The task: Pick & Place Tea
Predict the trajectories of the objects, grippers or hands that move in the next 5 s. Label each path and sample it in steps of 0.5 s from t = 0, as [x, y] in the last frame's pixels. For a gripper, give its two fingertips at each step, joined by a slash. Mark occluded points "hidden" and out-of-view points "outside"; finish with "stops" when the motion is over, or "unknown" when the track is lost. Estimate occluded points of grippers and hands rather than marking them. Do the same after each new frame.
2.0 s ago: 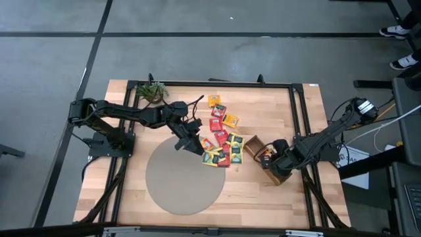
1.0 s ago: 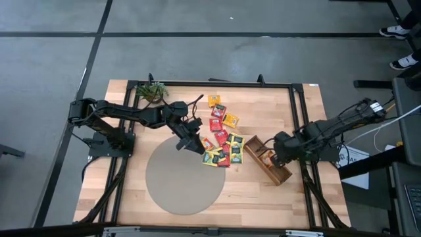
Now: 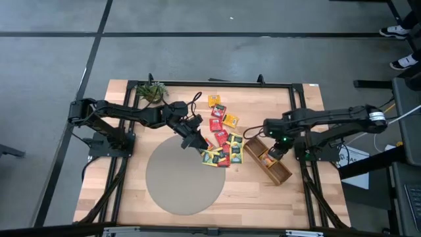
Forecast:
robot's left gripper: [208, 146]/[207, 148] [208, 146]/[207, 148] [208, 146]/[208, 148] [205, 147]/[205, 149] [200, 147]/[201, 150] [204, 148]/[204, 149] [206, 152]/[206, 152] [206, 156]/[206, 156] stops
robot's right gripper: [279, 155]/[279, 155] [278, 156]/[278, 155] [276, 155]/[278, 153] [246, 155]/[248, 154] [221, 157]/[221, 157] [217, 164]/[217, 164] [224, 169]/[227, 168] [221, 163]/[226, 162] [220, 162]/[226, 162] [216, 165]/[222, 165] [217, 165]/[222, 165]

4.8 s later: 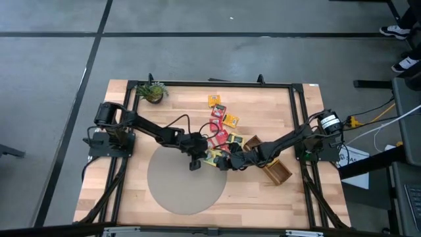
green and yellow tea packet: [219, 155] [216, 154] [215, 154] [214, 155] [222, 157] [243, 161] [265, 165] [274, 167] [279, 169] hidden hidden
robot's left gripper: [207, 156]/[207, 156] [206, 157]/[206, 157] [208, 157]/[208, 157] [208, 157]/[208, 157] [204, 156]/[204, 157] [202, 149]/[202, 152] [201, 147]/[201, 149] stops
robot's right gripper: [216, 166]/[222, 165] [216, 161]/[222, 161] [214, 162]/[219, 163] [215, 162]/[216, 162] [211, 162]/[211, 161] [221, 169]/[221, 169] [271, 172]/[271, 172] [293, 171]/[293, 171] [293, 172]/[293, 172] [293, 171]/[293, 171] [290, 174]/[290, 174]

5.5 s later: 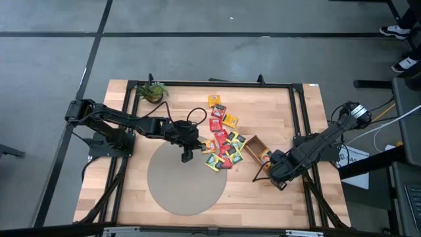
robot's left gripper: [201, 145]/[202, 147] [201, 145]/[201, 147] [201, 145]/[201, 148] [201, 145]/[201, 147] [201, 145]/[201, 147] [201, 145]/[201, 148] [201, 145]/[201, 148] [201, 145]/[201, 148] [201, 145]/[201, 148] [202, 149]/[202, 150] [208, 159]/[208, 159]
robot's right gripper: [289, 175]/[289, 175] [287, 179]/[287, 179] [287, 179]/[287, 178] [289, 177]/[289, 177] [289, 178]/[290, 178] [290, 178]/[292, 176] [277, 171]/[279, 170] [280, 180]/[281, 179] [284, 173]/[285, 173] [246, 165]/[247, 165] [226, 162]/[228, 161]

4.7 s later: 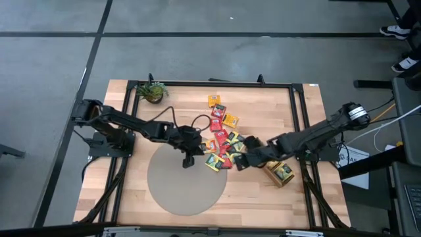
green and yellow tea packet: [214, 162] [214, 162] [215, 162] [215, 162] [215, 162] [214, 162] [208, 166] [201, 164] [199, 166] stops
red tea packet: [225, 162] [225, 162] [225, 162] [225, 162] hidden [220, 158] [217, 157] stops
robot's left gripper: [204, 154]/[204, 154] [208, 163]/[208, 163] [206, 165]/[206, 165] [206, 165]/[206, 165] [206, 165]/[206, 165] [206, 165]/[206, 166] [205, 150]/[205, 153] [200, 157]/[198, 161] [201, 156]/[199, 160] [197, 159]/[196, 161] [193, 162]/[193, 162]
robot's right gripper: [236, 162]/[237, 162] [222, 162]/[226, 161] [221, 161]/[227, 160] [224, 162]/[229, 161] [218, 163]/[222, 162] [219, 162]/[219, 162] [212, 165]/[212, 165] [203, 160]/[204, 160] [204, 165]/[204, 164] [203, 162]/[203, 162] [202, 162]/[202, 161]

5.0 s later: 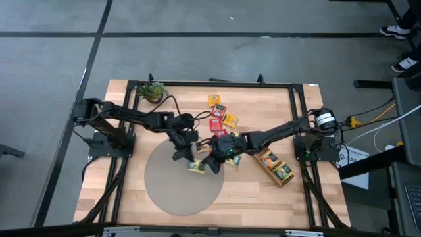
green and yellow tea packet: [196, 166] [199, 147] [197, 148] [197, 150] [198, 148] [202, 152] [228, 169] [272, 173] [276, 172] [280, 172] [281, 173]
robot's left gripper: [193, 162]/[193, 162] [194, 145]/[194, 145] [192, 150]/[192, 150] [193, 148]/[193, 148] [194, 146]/[194, 146] stops
robot's right gripper: [202, 162]/[202, 161] [202, 155]/[204, 152] [202, 148]/[204, 145] [203, 149]/[205, 147] [203, 147]/[203, 147] [203, 151]/[203, 150] [235, 166]/[235, 166] [282, 169]/[283, 169] [287, 169]/[288, 169] [288, 169]/[288, 169] [287, 169]/[291, 166]

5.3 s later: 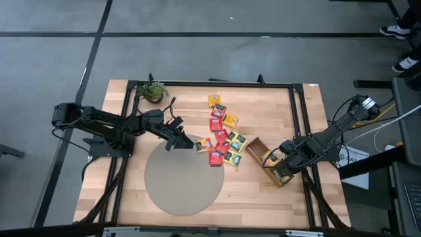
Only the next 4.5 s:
robot's left gripper: [194, 145]/[193, 147] [195, 143]/[194, 146] [196, 136]/[196, 138] [195, 135]/[195, 135] [192, 139]/[192, 139] [189, 141]/[189, 141] [188, 141]/[189, 141] [187, 143]/[190, 145] [191, 145]/[195, 147] [193, 144]/[197, 146]
robot's right gripper: [286, 169]/[292, 166] [255, 174]/[259, 172] [227, 168]/[229, 167] [212, 153]/[212, 153] [206, 145]/[207, 145] stops

